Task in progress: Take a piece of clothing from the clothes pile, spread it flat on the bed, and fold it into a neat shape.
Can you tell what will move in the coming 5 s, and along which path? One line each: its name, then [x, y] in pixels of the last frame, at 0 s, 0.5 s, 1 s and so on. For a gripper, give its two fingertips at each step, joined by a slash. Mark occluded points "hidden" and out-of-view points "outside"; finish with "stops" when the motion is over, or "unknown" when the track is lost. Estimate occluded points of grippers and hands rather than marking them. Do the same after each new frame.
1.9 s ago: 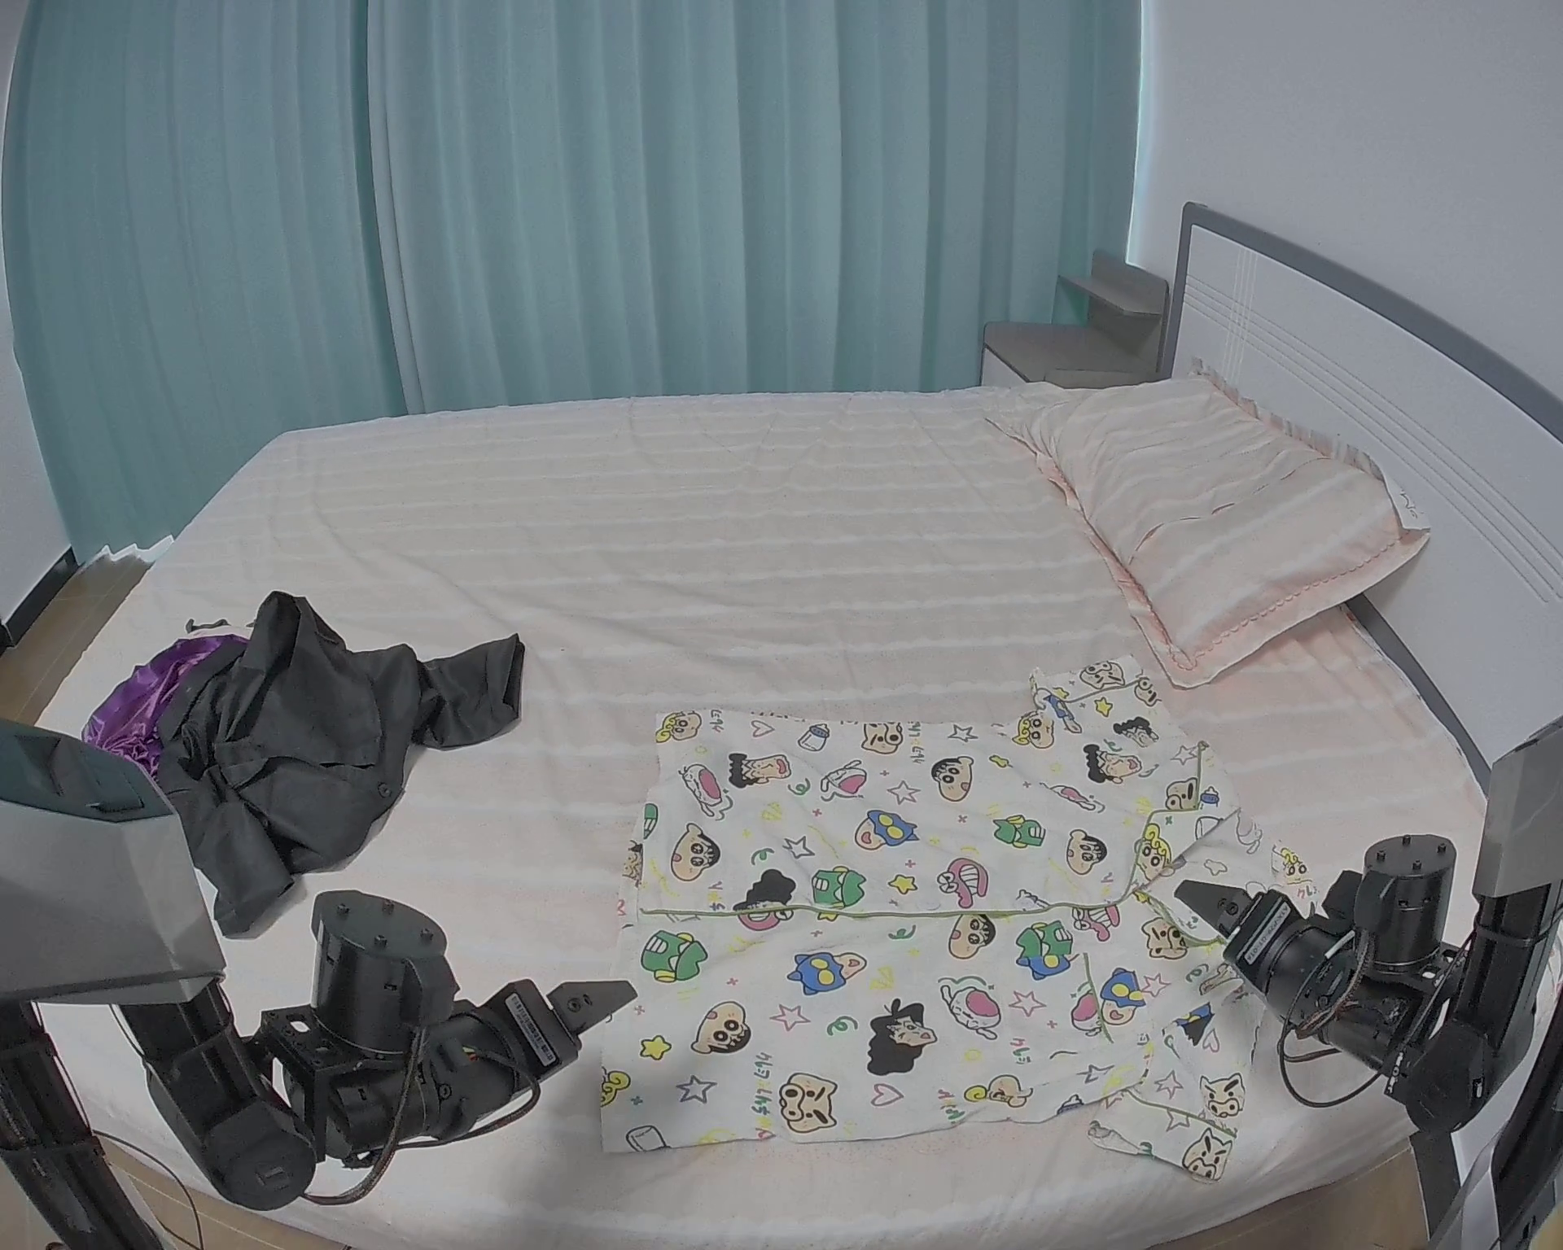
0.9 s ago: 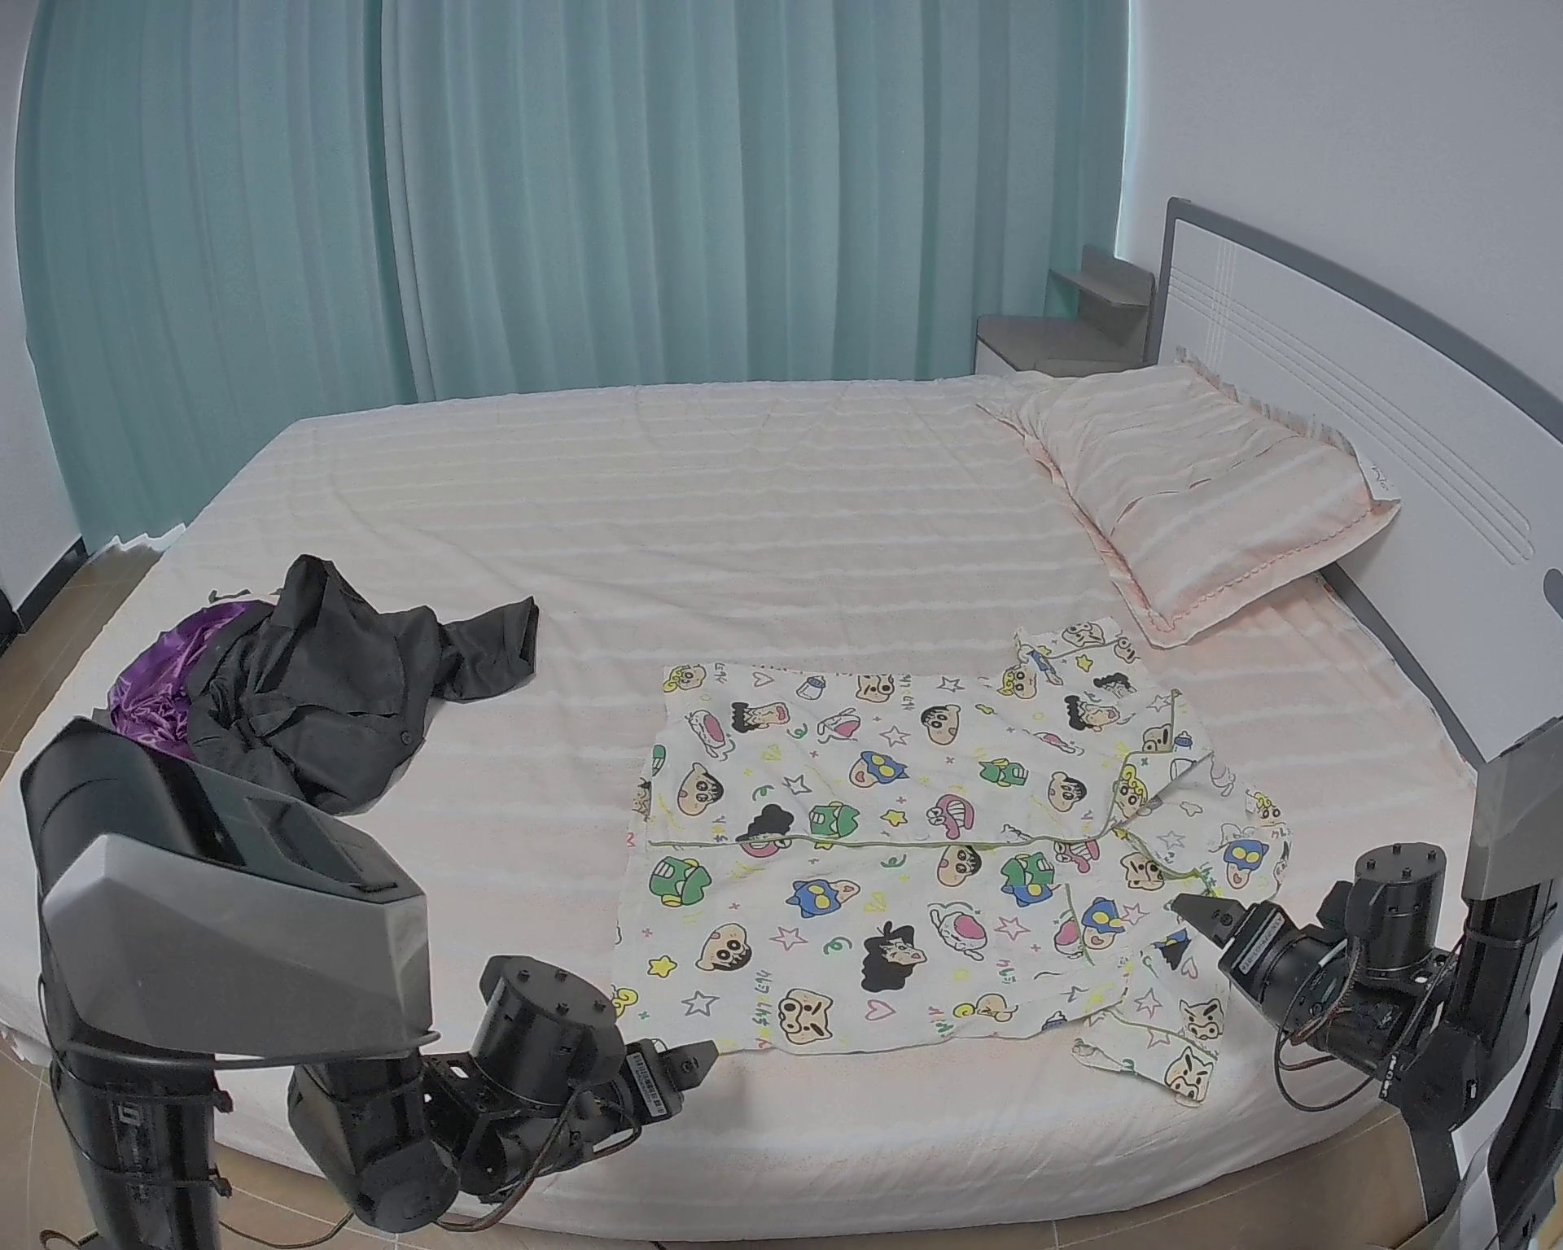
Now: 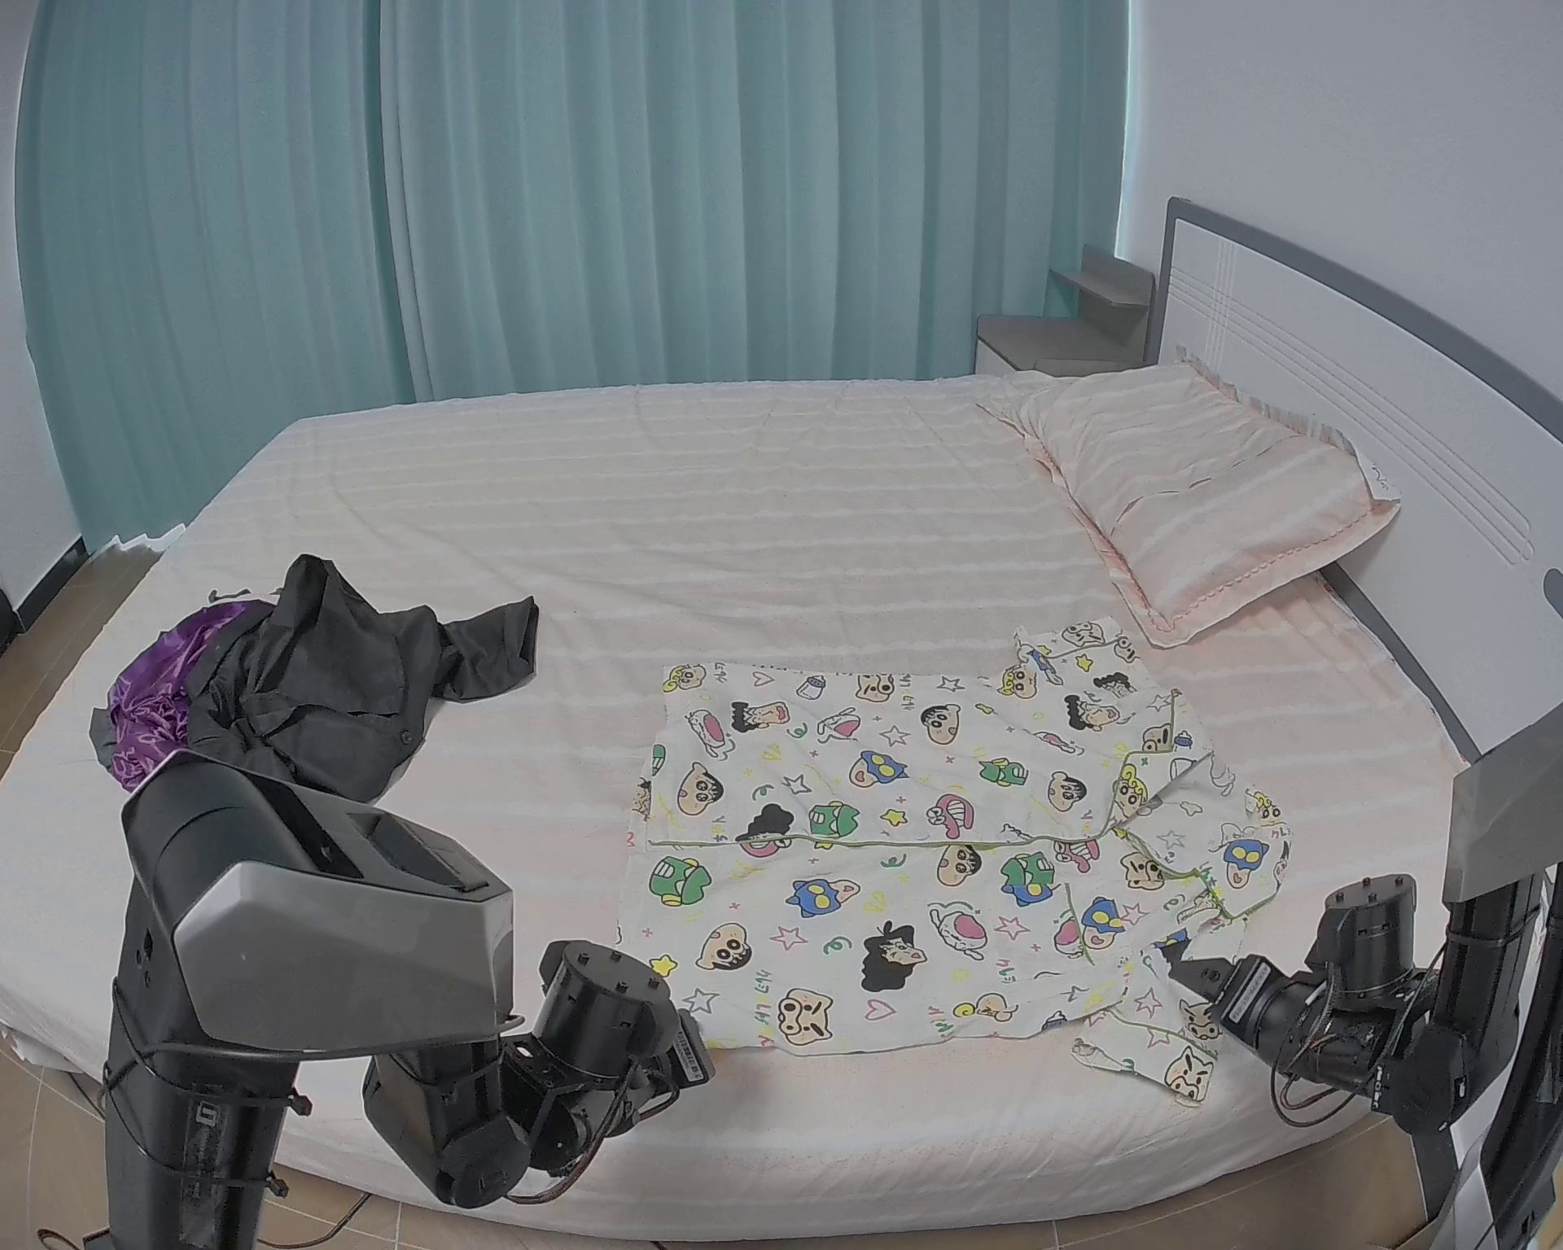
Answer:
white cartoon-print shirt: [938, 857] [943, 845] [943, 844] [941, 853] [938, 869] [935, 879] [935, 881] [935, 889] [920, 911] [903, 928] [895, 941]
robot's left gripper: [650, 1033]/[691, 1022] [640, 989]/[643, 987] [631, 989]/[635, 987] [626, 998]/[630, 996] [622, 1048]/[627, 1047] [608, 1072]/[637, 1066] [531, 1058]/[642, 1027] [515, 1004]/[607, 947] [518, 1007]/[606, 944] [527, 1010]/[615, 948] [531, 1018]/[621, 958]
robot's right gripper: [1178, 968]/[1246, 1023] [1161, 1013]/[1235, 1058] [1163, 1051]/[1196, 1064] [1214, 1076]/[1218, 1078] [1253, 1078]/[1258, 1078] [1235, 1089]/[1275, 1092] [1234, 1029]/[1319, 1048] [1230, 897]/[1306, 940] [1223, 847]/[1296, 896] [1228, 816]/[1297, 867] [1211, 840]/[1285, 875]

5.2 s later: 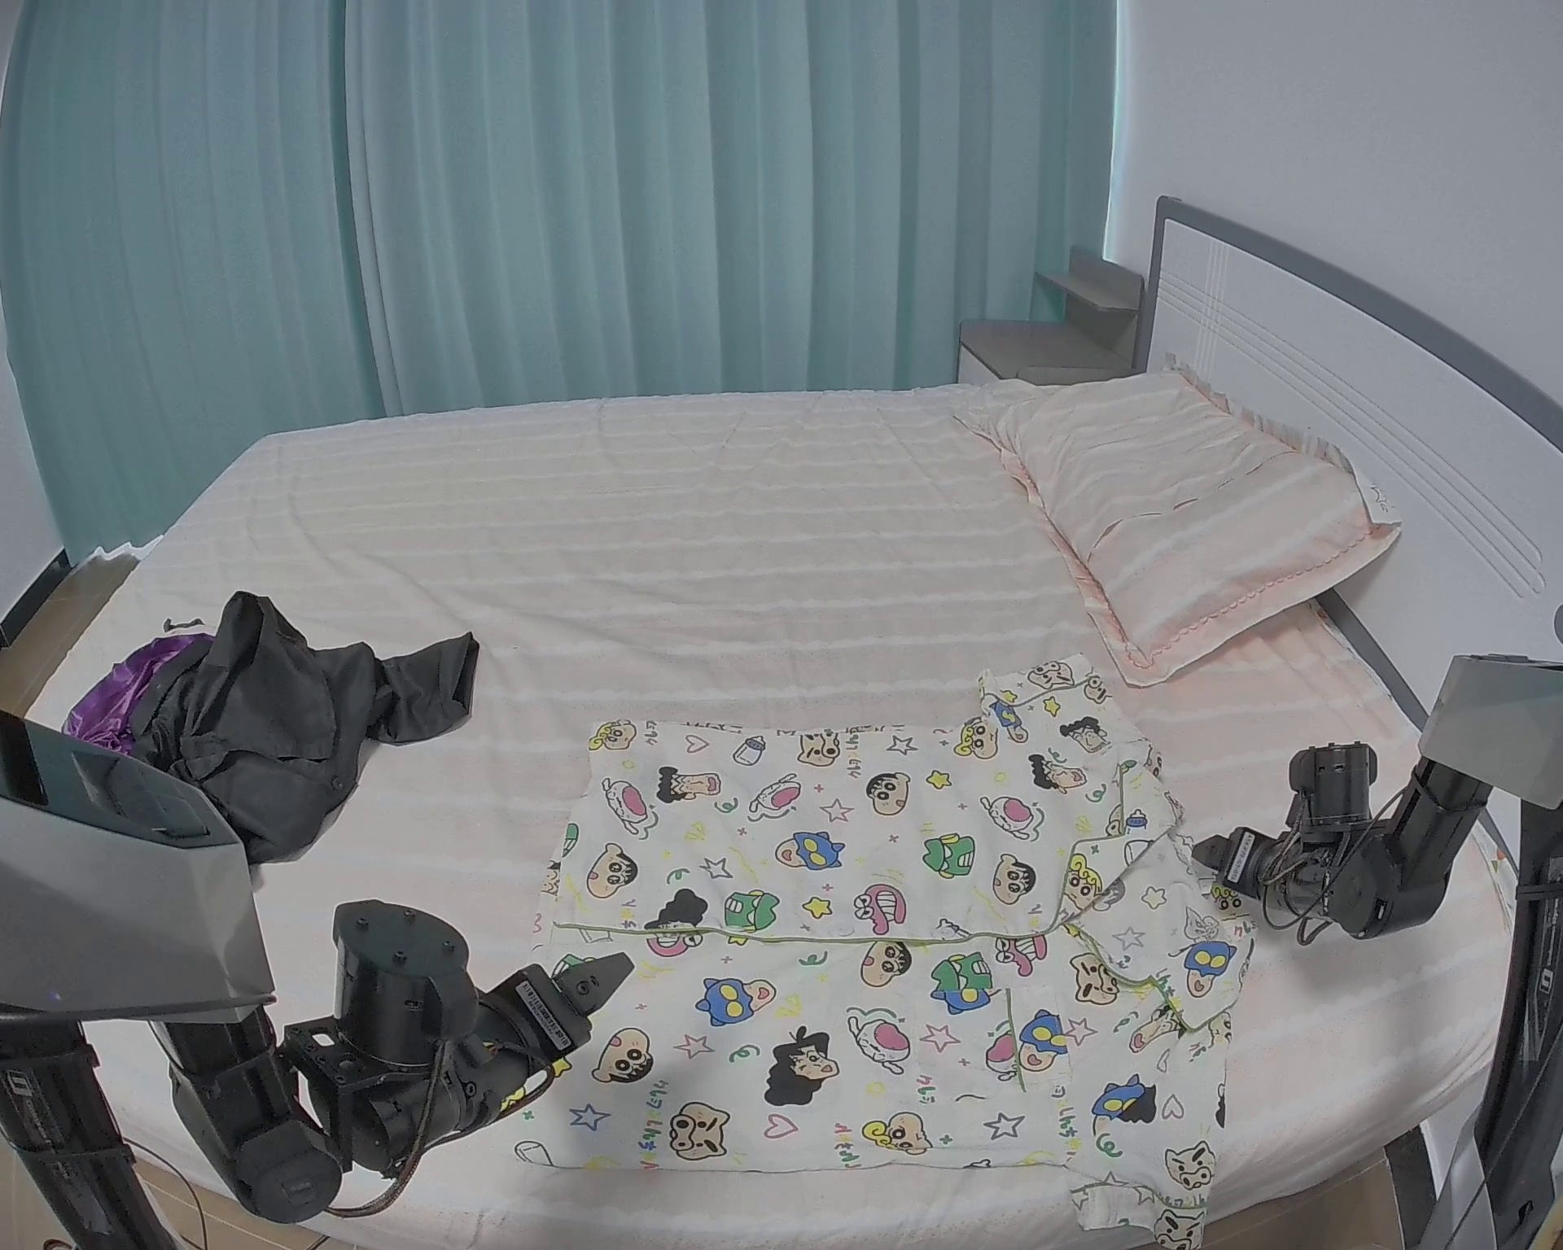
robot's right gripper: [1200, 852]/[1275, 884] [1180, 863]/[1256, 892] [1217, 882]/[1221, 884] [1258, 848]/[1262, 850] [1238, 833]/[1261, 854] [1194, 835]/[1249, 868] [1187, 844]/[1237, 870] [1219, 857]/[1222, 858] [1258, 852]/[1260, 853] [1248, 839]/[1285, 864] [1262, 794]/[1314, 830]

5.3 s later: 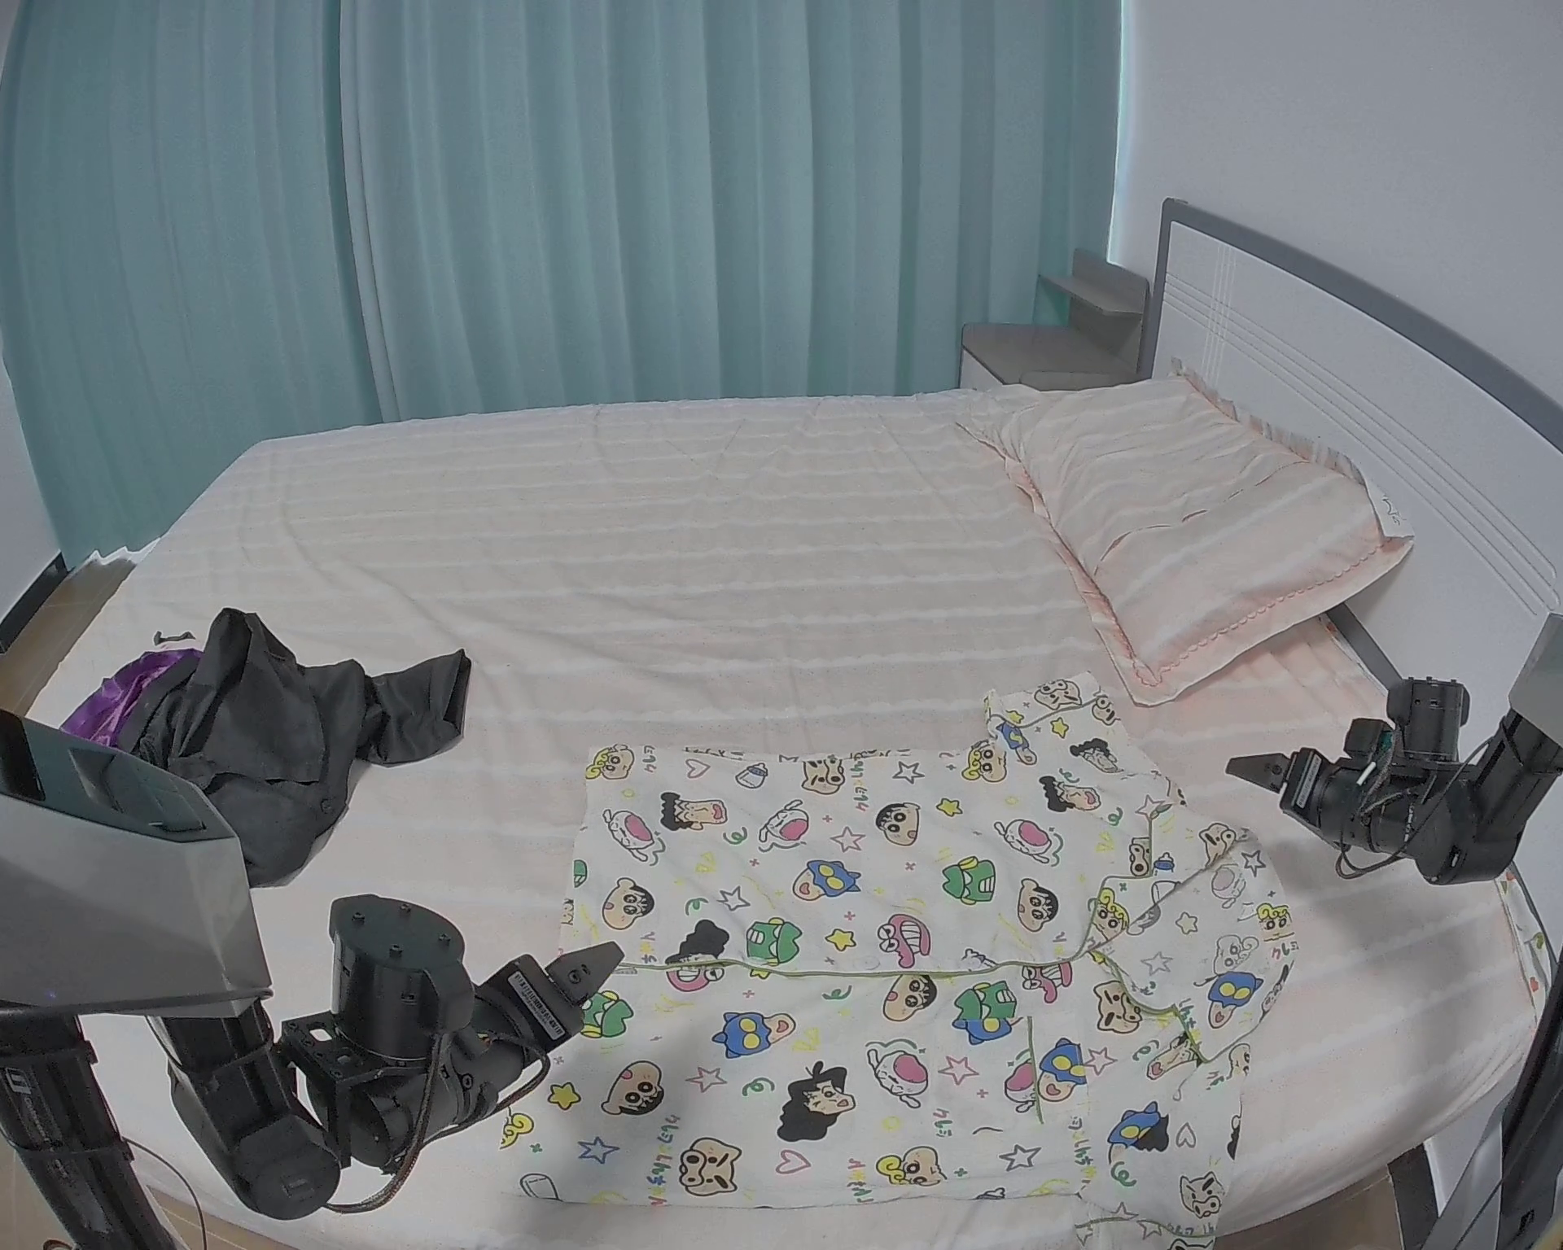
robot's right gripper: [1229, 768]/[1285, 808] [1133, 729]/[1195, 770] [1109, 733]/[1169, 772] [1080, 724]/[1144, 761] [1110, 737]/[1114, 739] [1141, 717]/[1143, 718] [1101, 693]/[1160, 732] [1091, 715]/[1109, 726] [1127, 700]/[1129, 702] [1139, 694]/[1143, 697] [1148, 682]/[1207, 732]

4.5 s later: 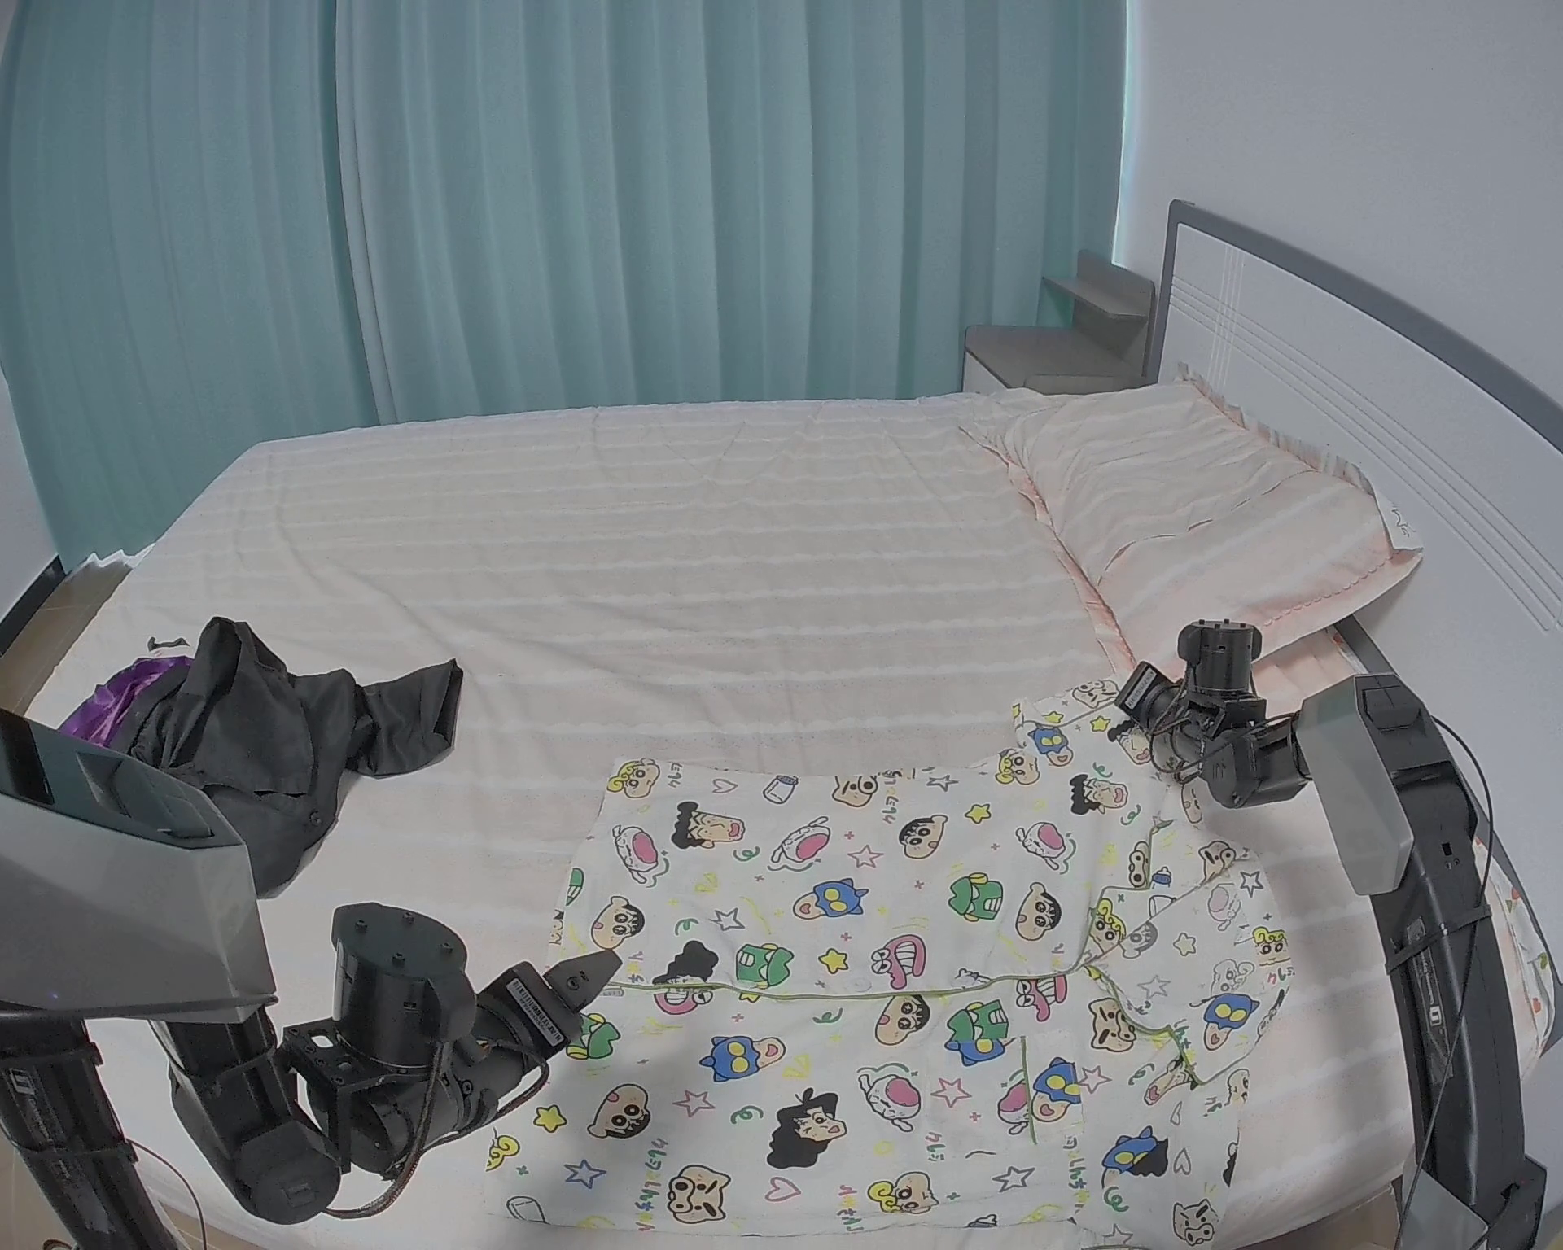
white cartoon-print shirt: [906, 991] [906, 991] [901, 940] [895, 886] [907, 854] [930, 854] [929, 843] [921, 807] stops
robot's left gripper: [525, 1024]/[611, 959] [524, 1024]/[610, 958] [518, 1030]/[601, 962] [510, 1055]/[592, 989] [512, 1071]/[585, 998] [511, 1072]/[583, 1001] [522, 1079]/[599, 1016] [548, 1024]/[632, 972] [558, 966]/[644, 915] [567, 969]/[659, 928] [552, 976]/[647, 933]
robot's right gripper: [1139, 694]/[1143, 697] [1148, 682]/[1207, 732] [1196, 737]/[1261, 785] [1230, 842]/[1284, 908] [1204, 909]/[1242, 993] [1203, 925]/[1248, 1003] [1209, 921]/[1255, 998] [1212, 917]/[1264, 991] stops

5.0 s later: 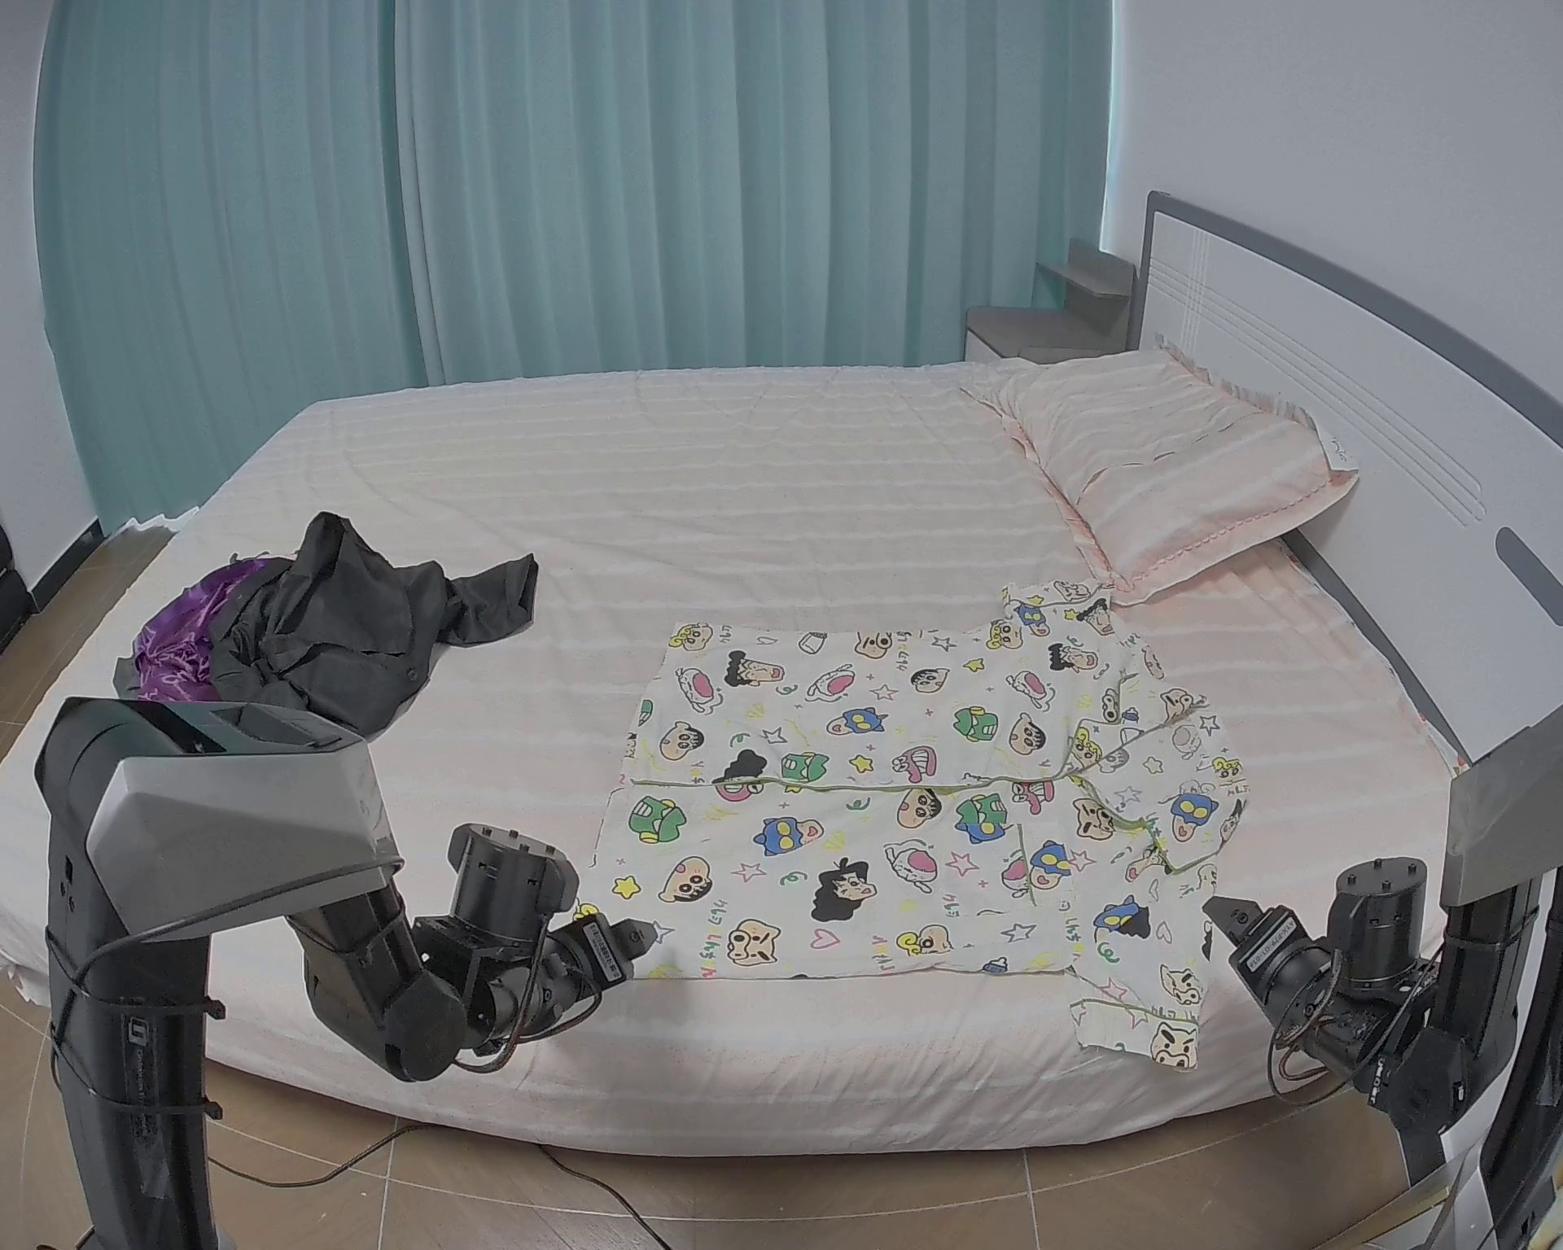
robot's left gripper: [552, 976]/[647, 933] [563, 980]/[661, 942] [576, 947]/[671, 907] [591, 928]/[596, 926] [585, 869]/[588, 866] [588, 863]/[591, 860] [581, 862]/[585, 858] stops
robot's right gripper: [1212, 906]/[1264, 982] [1213, 906]/[1264, 982] [1214, 906]/[1265, 981] [1215, 910]/[1268, 983] [1197, 900]/[1264, 943] [1151, 898]/[1219, 935] [1183, 883]/[1185, 885] [1188, 823]/[1203, 831] [1224, 828]/[1284, 869] [1194, 906]/[1254, 923] [1146, 949]/[1207, 953]

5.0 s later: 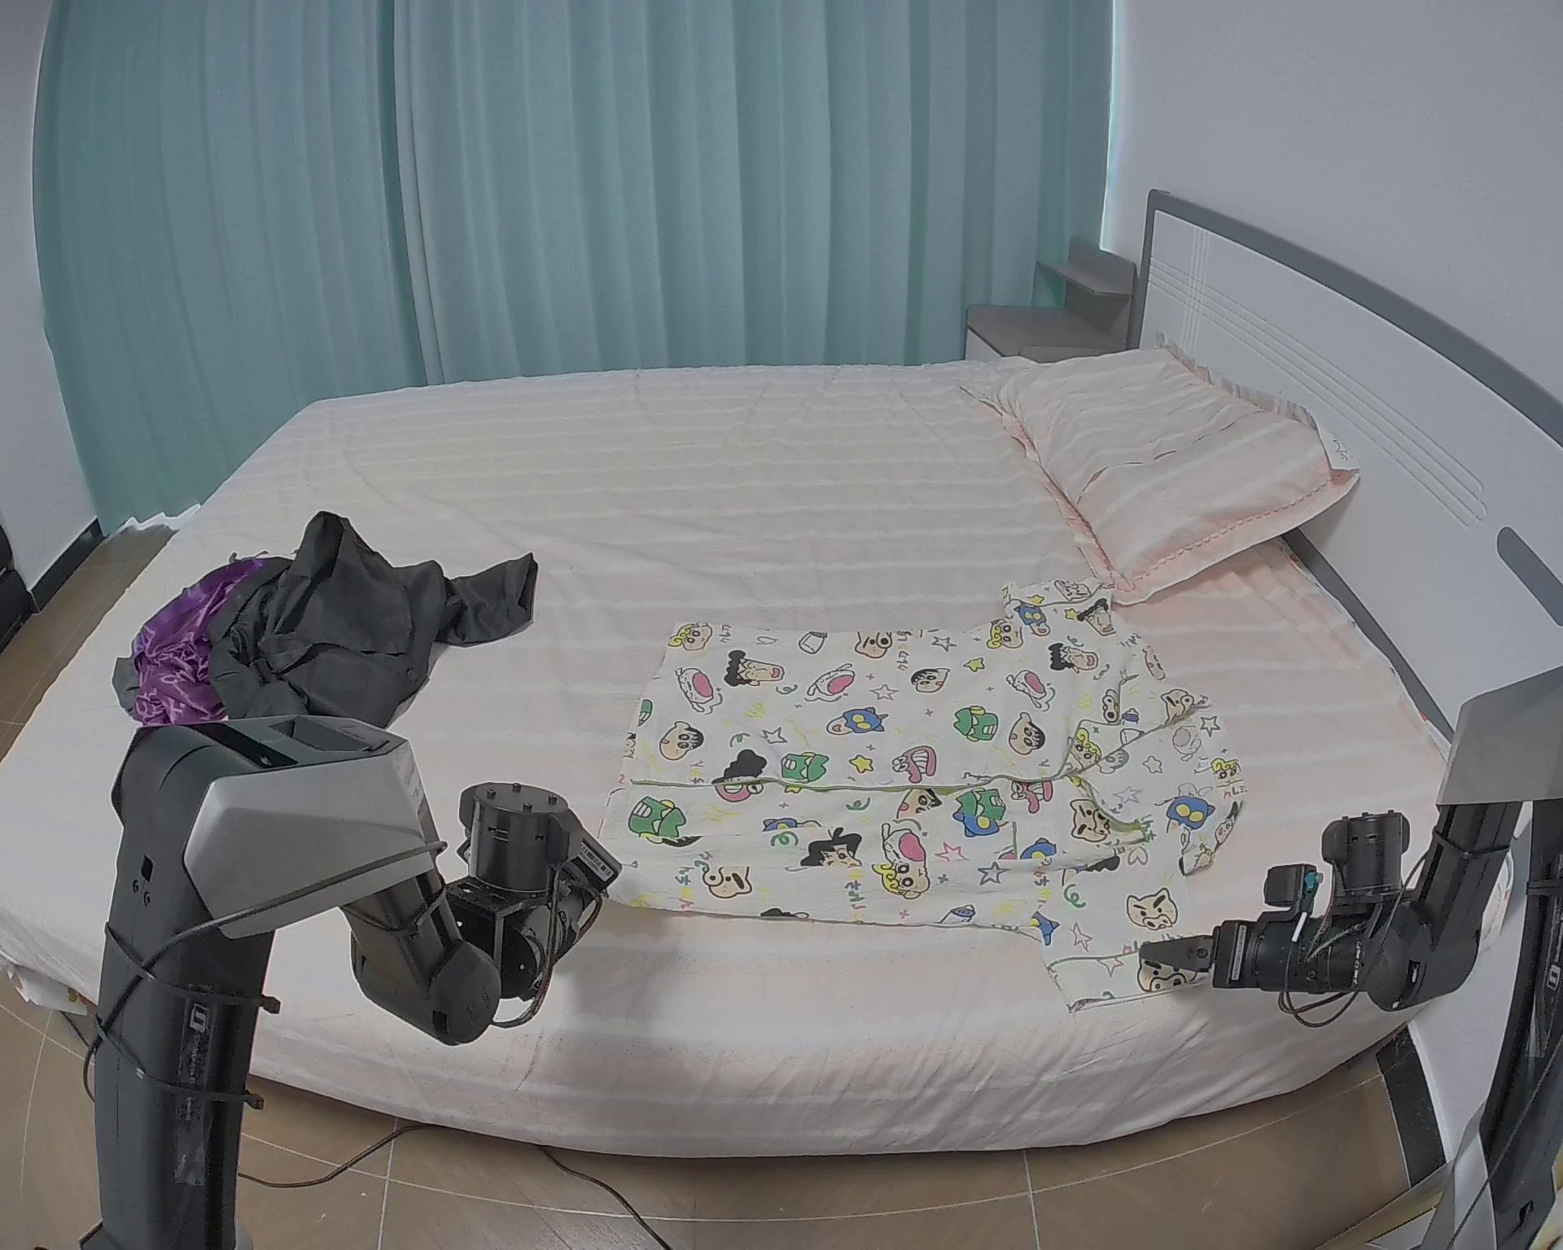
white cartoon-print shirt: [933, 779] [933, 779] [930, 786] [927, 795] [924, 814] [921, 833] [918, 852] [914, 870] [911, 889] [913, 872] [917, 857]
robot's left gripper: [575, 858]/[578, 855] [575, 859]/[578, 856] [574, 853]/[577, 850] [574, 893]/[579, 891] [575, 933]/[579, 931] [565, 976]/[570, 975] [558, 1004]/[562, 1003] [545, 1034]/[550, 1033] [545, 1014]/[550, 1013] [565, 984]/[570, 983] [575, 939]/[580, 937]
robot's right gripper: [1146, 949]/[1207, 953] [1150, 957]/[1176, 958] [1181, 963]/[1183, 964] [1209, 984]/[1211, 985] [1229, 1021]/[1232, 1020] [1238, 1053]/[1241, 1052] [1241, 1073]/[1244, 1072] [1250, 1099]/[1253, 1098] [1252, 1094]/[1255, 1093] [1258, 999]/[1260, 999] [1248, 949]/[1250, 949]

